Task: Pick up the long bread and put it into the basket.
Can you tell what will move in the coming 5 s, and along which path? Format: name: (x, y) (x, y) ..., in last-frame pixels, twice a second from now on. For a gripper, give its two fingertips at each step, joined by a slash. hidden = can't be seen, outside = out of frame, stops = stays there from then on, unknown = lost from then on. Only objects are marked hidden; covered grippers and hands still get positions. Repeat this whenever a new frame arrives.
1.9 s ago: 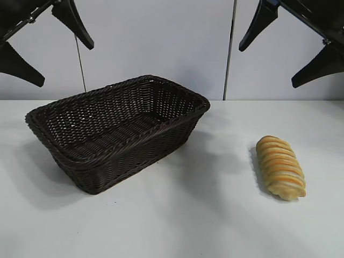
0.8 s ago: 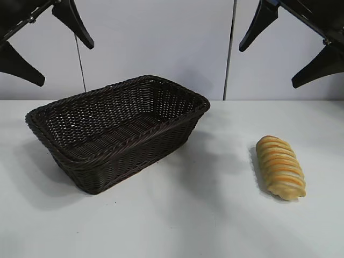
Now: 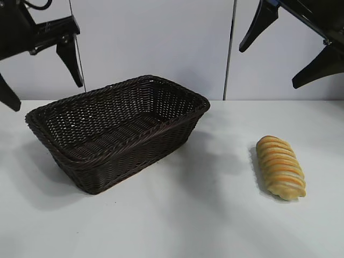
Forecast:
dark wicker basket: (118, 132) (118, 131) (124, 122) (130, 115) (144, 131) (153, 150) stops
left gripper: (17, 109)/(81, 85) (25, 162)/(85, 136) (39, 143)/(74, 129) (53, 125)/(64, 123) (68, 136)/(79, 134) (78, 149)/(89, 147) (76, 150)/(93, 148) (42, 121)/(91, 109) (0, 70)/(40, 63) outside outside
right gripper: (241, 50)/(295, 85) (241, 50)/(295, 85) (243, 52)/(297, 86) (244, 53)/(298, 87) (244, 54)/(299, 87) (245, 55)/(299, 88) (245, 55)/(299, 88) (245, 55)/(299, 88) (245, 56)/(299, 89) (245, 57)/(300, 90) (246, 59)/(301, 93)

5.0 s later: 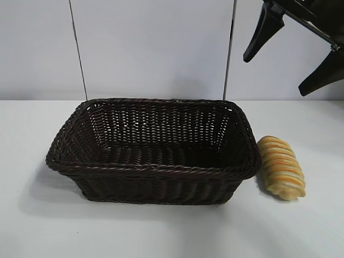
long ridged bread: (281, 168) (281, 168) (281, 168) (281, 168) (281, 168) (281, 168) (281, 168) (283, 167) (287, 167) (291, 116) (232, 78)
right gripper: (246, 60)/(302, 93) (247, 61)/(302, 93) (247, 62)/(302, 93) (254, 67)/(310, 93) (268, 86)/(326, 102) (273, 117)/(330, 127) (273, 143)/(328, 150) (281, 153)/(307, 157) (289, 153)/(299, 156) (293, 101)/(301, 103) (233, 61)/(240, 63)

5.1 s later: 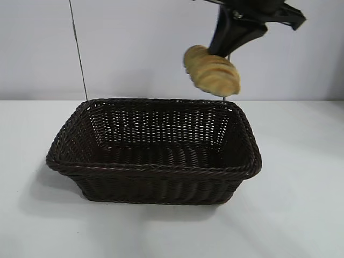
long ridged bread: (212, 71) (171, 102) (159, 131) (158, 153) (156, 155) stops
right gripper: (213, 54)/(220, 56) (168, 88)/(175, 87) (157, 121)/(165, 118) (153, 139)/(164, 134) (145, 108)/(168, 99) (164, 29)/(211, 22) (240, 22)/(283, 18) (327, 22)/(343, 19) outside outside outside

